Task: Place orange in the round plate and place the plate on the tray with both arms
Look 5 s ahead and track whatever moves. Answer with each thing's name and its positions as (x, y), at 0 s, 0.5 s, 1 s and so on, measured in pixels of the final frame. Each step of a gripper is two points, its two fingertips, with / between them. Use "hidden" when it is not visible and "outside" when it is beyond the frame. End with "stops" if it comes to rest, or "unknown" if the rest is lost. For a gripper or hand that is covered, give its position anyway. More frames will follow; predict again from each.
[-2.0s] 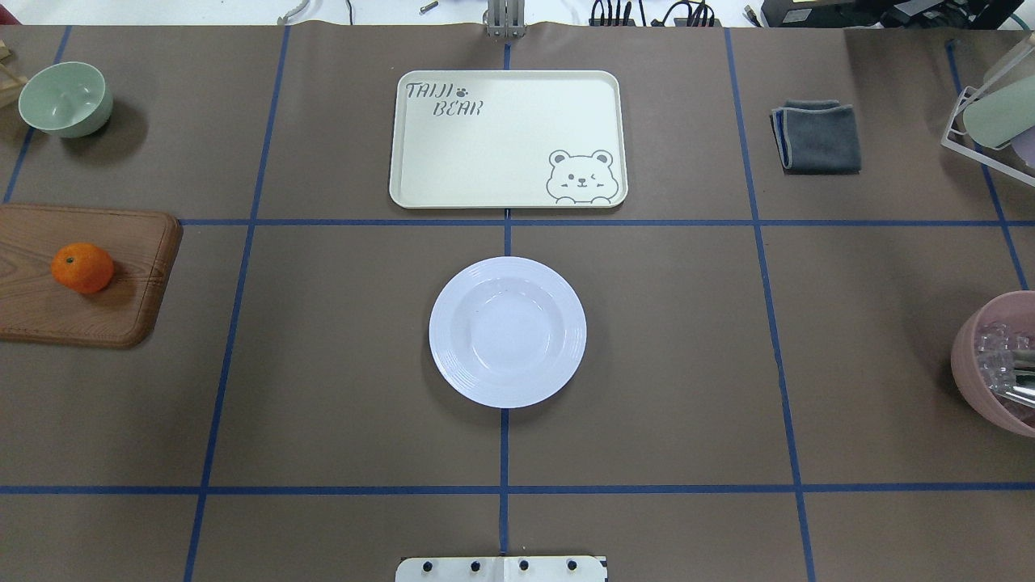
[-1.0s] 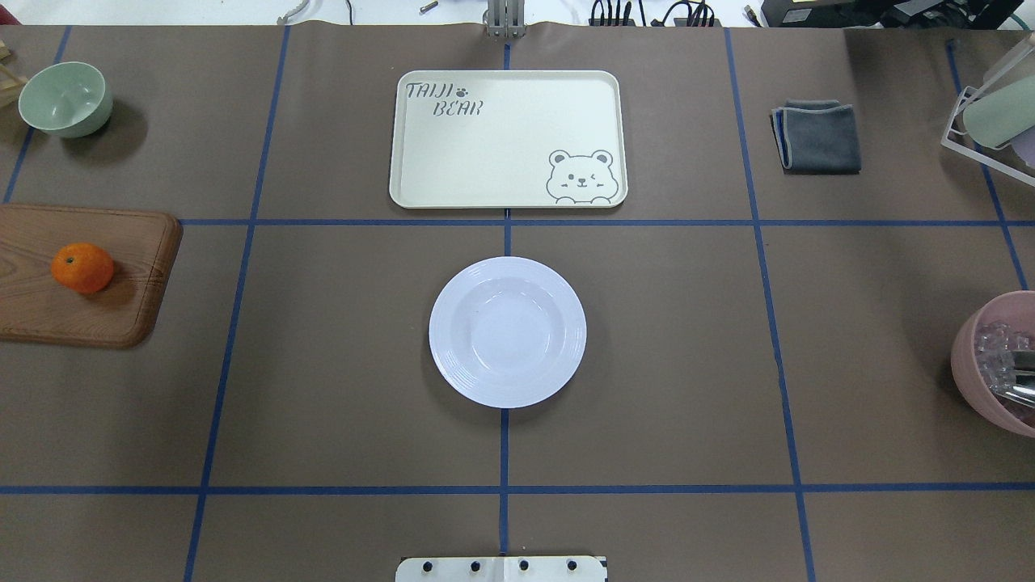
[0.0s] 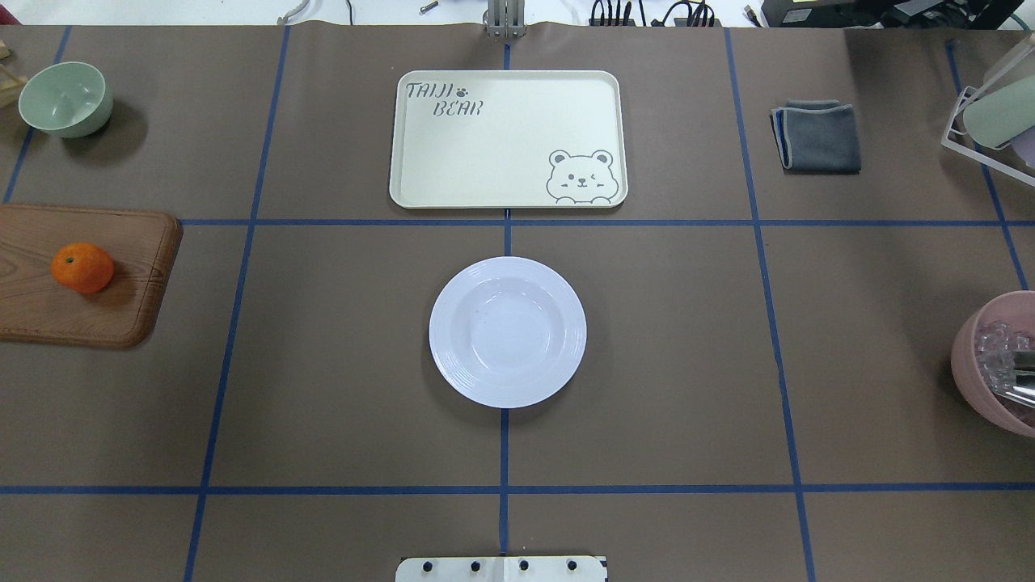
orange: (82, 268) (82, 268) (82, 268) (82, 268) (82, 268) (82, 268) (82, 268) (82, 268) (90, 267) (160, 254) (282, 240)
robot's left gripper: outside outside outside (17, 241)/(76, 250) (42, 246)/(99, 256) (51, 254)/(106, 264) (55, 262)/(110, 272) (60, 263)/(112, 271) (69, 264)/(112, 271) (112, 245)/(156, 247) (265, 240)/(310, 232)
robot's right gripper: outside outside outside outside outside (1032, 184)/outside (1029, 184)/outside (1027, 184)/outside (1027, 183)/outside (1025, 183)/outside (1015, 177)/outside

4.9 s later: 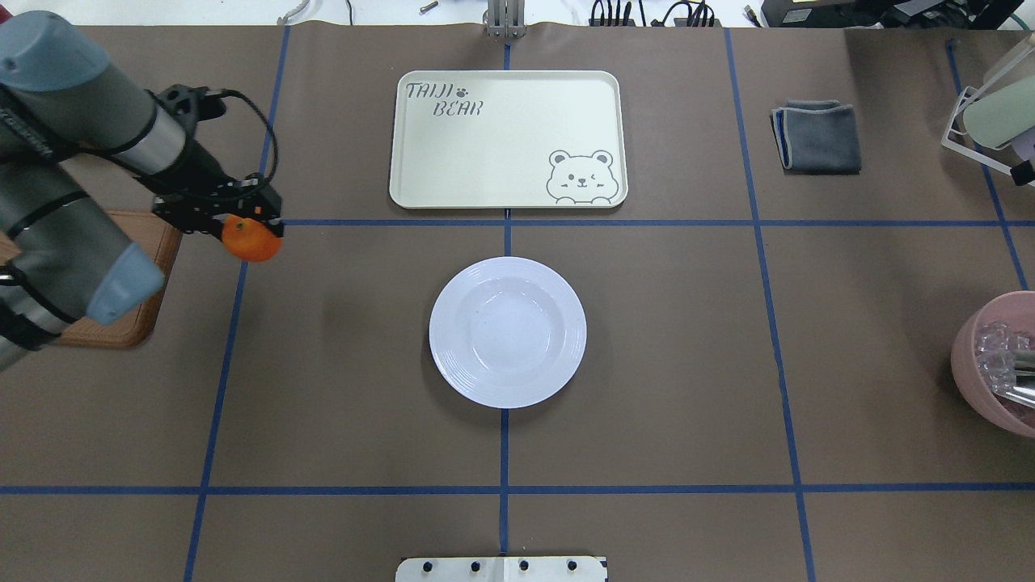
orange: (252, 236) (404, 260) (485, 308) (507, 326) (507, 321) (510, 318) (512, 313) stops
robot's left gripper: (232, 239)/(277, 232) (383, 260)/(432, 251) (471, 308)/(519, 301) (481, 326)/(528, 319) (481, 320)/(527, 314) (482, 319)/(528, 313) (479, 311)/(538, 302) (418, 281)/(479, 266) (331, 260)/(393, 247) (313, 253)/(374, 241) (312, 254)/(374, 241)
robot's right gripper: (1018, 179)/outside (1005, 176)/outside (980, 180)/outside (962, 187)/(1019, 190) (951, 190)/(1008, 194) (942, 194)/(998, 196) (875, 214)/(927, 210) (742, 237)/(792, 243) (619, 278)/(667, 294) (573, 302)/(610, 328) (563, 310)/(598, 338)

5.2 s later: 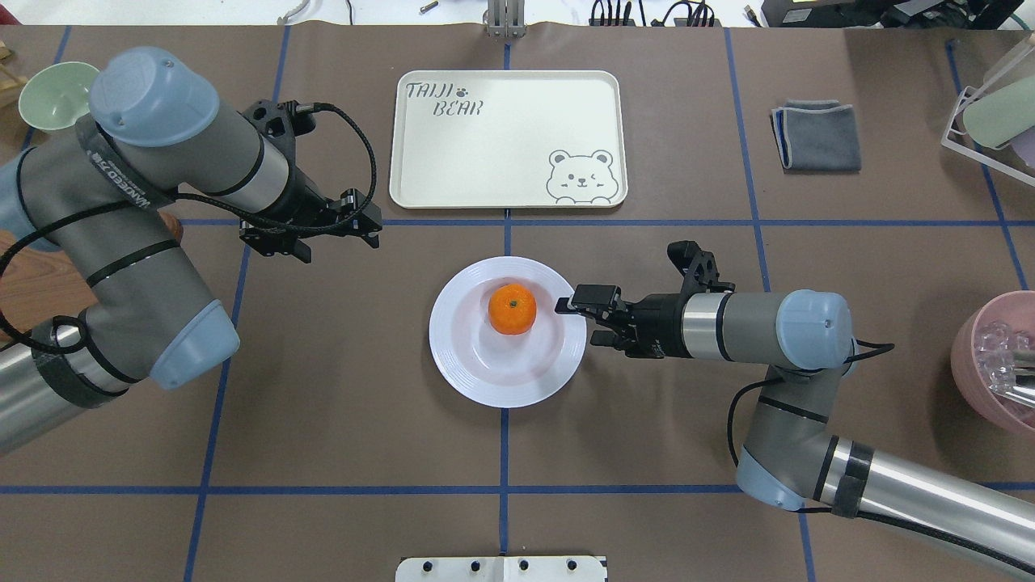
orange: (513, 309) (511, 308) (502, 306) (501, 305) (497, 304) (493, 302) (484, 292) (476, 289) (464, 278) (467, 232) (483, 175)
white round plate: (508, 331) (506, 331) (498, 328) (496, 328) (491, 326) (487, 325) (477, 315) (472, 312) (474, 295) (476, 250) (488, 193)
robot's left gripper: (312, 254)/(374, 242) (311, 252)/(372, 239) (308, 246)/(370, 233) (305, 242)/(367, 228) (302, 240)/(365, 225) (295, 243)/(360, 228) (295, 243)/(360, 228) (294, 244)/(360, 228) (295, 243)/(360, 228) (292, 237)/(357, 221) (273, 214)/(339, 196)
robot's right gripper: (557, 308)/(591, 337) (547, 312)/(578, 343) (543, 314)/(568, 342) (540, 317)/(566, 346) (535, 316)/(562, 346) (529, 318)/(551, 345) (530, 329)/(535, 335) (525, 318)/(529, 324) (528, 299)/(529, 301) (531, 268)/(532, 269) (534, 216)/(534, 218)

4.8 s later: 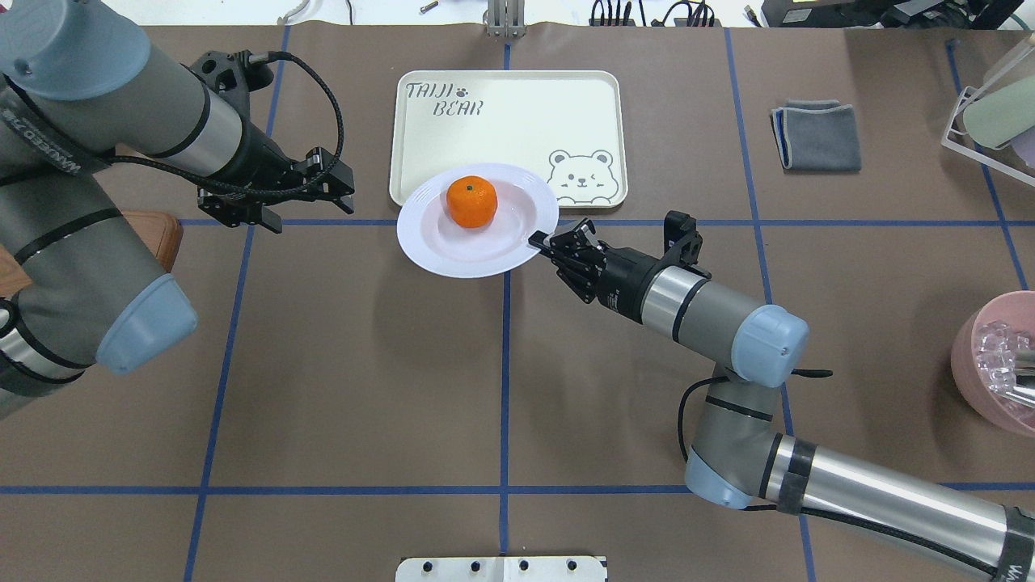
orange: (471, 200) (495, 150) (508, 126) (514, 111) stops
white round plate: (479, 220) (498, 167) (505, 141) stops
robot's left gripper: (283, 224)/(349, 208) (261, 207)/(327, 188) (252, 207)/(318, 187) (250, 207)/(317, 188) (254, 206)/(320, 187) (255, 209)/(321, 190) (253, 209)/(319, 191) (209, 190)/(276, 182) (49, 151)/(116, 167) outside outside
robot's right gripper: (532, 239)/(533, 241) (540, 185)/(541, 187) (542, 160)/(542, 162) (535, 157)/(535, 159) (530, 145)/(537, 175) (530, 161)/(543, 211) (558, 211)/(592, 245) (701, 187)/(746, 197) (883, 145)/(932, 134) (1021, 136)/outside outside

